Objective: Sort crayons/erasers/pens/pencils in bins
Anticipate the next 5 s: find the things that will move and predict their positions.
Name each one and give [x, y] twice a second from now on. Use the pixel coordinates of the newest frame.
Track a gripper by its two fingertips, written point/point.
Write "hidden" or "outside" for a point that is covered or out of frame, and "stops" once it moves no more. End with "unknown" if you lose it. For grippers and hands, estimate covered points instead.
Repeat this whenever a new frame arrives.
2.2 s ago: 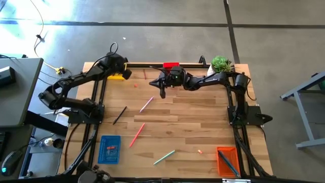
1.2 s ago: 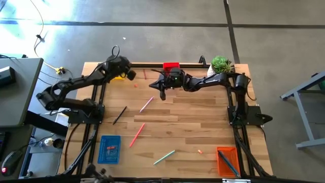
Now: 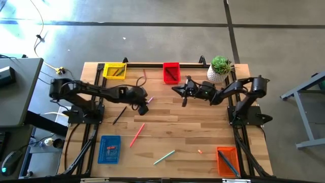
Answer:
light pink pen: [147, 104] [147, 104] [149, 103] [161, 96] [172, 86] [187, 117] [192, 130] [192, 130] hidden hidden hidden
robot's left gripper: [147, 100]/[148, 103] [146, 103]/[148, 106] [146, 106]/[146, 107] [161, 99]/[161, 99] [170, 81]/[170, 81] [172, 71]/[172, 71] [165, 81]/[165, 81] [165, 87]/[165, 87] [165, 88]/[165, 88] [165, 88]/[165, 88] [163, 87]/[163, 87]
robot's right gripper: [172, 88]/[172, 88] [174, 89]/[174, 89] [174, 89]/[174, 89] [174, 89]/[174, 89] [174, 90]/[174, 90] [173, 91]/[173, 91] [182, 99]/[182, 99] [191, 124]/[192, 121] [191, 133]/[194, 131] [192, 132]/[194, 131] [192, 130]/[193, 130]

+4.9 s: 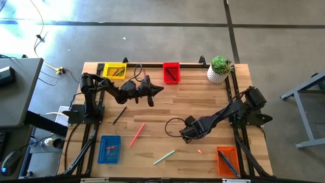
light pink pen: hidden [189, 119] [177, 73] [172, 68] [172, 72] stops
robot's left gripper: [164, 88]/[164, 88] [160, 84]/[160, 84] [159, 83]/[159, 83] [159, 83]/[159, 83] [159, 83]/[159, 83] [159, 83]/[159, 83] [159, 85]/[159, 85] [162, 87]/[162, 87] [152, 92]/[152, 92] [139, 86]/[141, 88] [133, 82]/[137, 86]
robot's right gripper: [192, 131]/[193, 131] [187, 117]/[188, 117] [179, 78]/[179, 78] [173, 71]/[174, 71] [173, 73]/[173, 73] [171, 71]/[173, 69] [175, 75]/[175, 75] [184, 79]/[184, 79] [183, 85]/[183, 85] stops

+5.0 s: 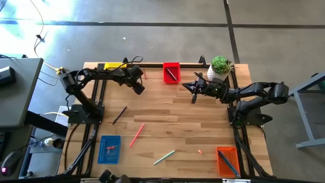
robot's left gripper: [133, 82]/[137, 86] [136, 85]/[138, 88] [134, 88]/[135, 88] [132, 88]/[133, 90] [131, 88]/[134, 90] [135, 89]/[136, 90] [135, 90]/[135, 90] [133, 88]/[135, 90] [134, 90]/[134, 90] [129, 106]/[130, 107] [110, 141]/[110, 141]

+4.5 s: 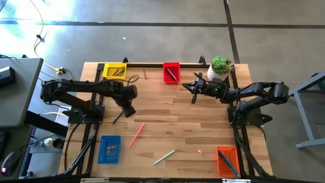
robot's left gripper: [129, 106]/[130, 107] [110, 141]/[110, 141] [111, 148]/[111, 148] [106, 148]/[108, 151] [120, 137]/[120, 138] [146, 104]/[146, 105] [149, 83]/[151, 84] [145, 75]/[149, 77] [144, 76]/[147, 78] stops

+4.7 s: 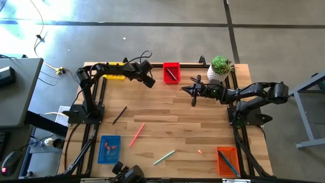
robot's left gripper: [144, 77]/[147, 80] [145, 78]/[145, 78] [146, 77]/[146, 77] [145, 75]/[148, 77] [144, 76]/[145, 76] [145, 77]/[145, 77] [134, 70]/[134, 70] [118, 70]/[118, 71] [121, 70]/[121, 70] [122, 72]/[122, 72] [123, 68]/[124, 69]

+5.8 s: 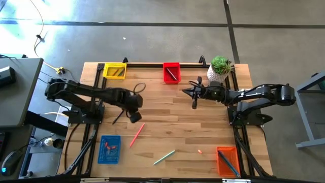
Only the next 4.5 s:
black pen: [120, 115] [120, 115] [121, 115] [123, 114] [124, 113] [151, 103] [167, 94] [169, 92] [170, 88] [171, 74]
robot's left gripper: [137, 108]/[137, 109] [131, 113]/[133, 116] [122, 106]/[124, 110] [123, 110]/[124, 112] [129, 109]/[129, 109] [156, 97]/[156, 97] [167, 86]/[167, 86] [169, 87]/[169, 87] [168, 83]/[168, 84] [161, 76]/[162, 80]
robot's right gripper: [182, 91]/[182, 91] [182, 91]/[182, 91] [182, 91]/[182, 91] [182, 91]/[182, 91] [182, 91]/[182, 91] [182, 90]/[182, 90] [177, 93]/[178, 90] [166, 92]/[168, 87] [165, 87]/[166, 87] [169, 70]/[169, 69]

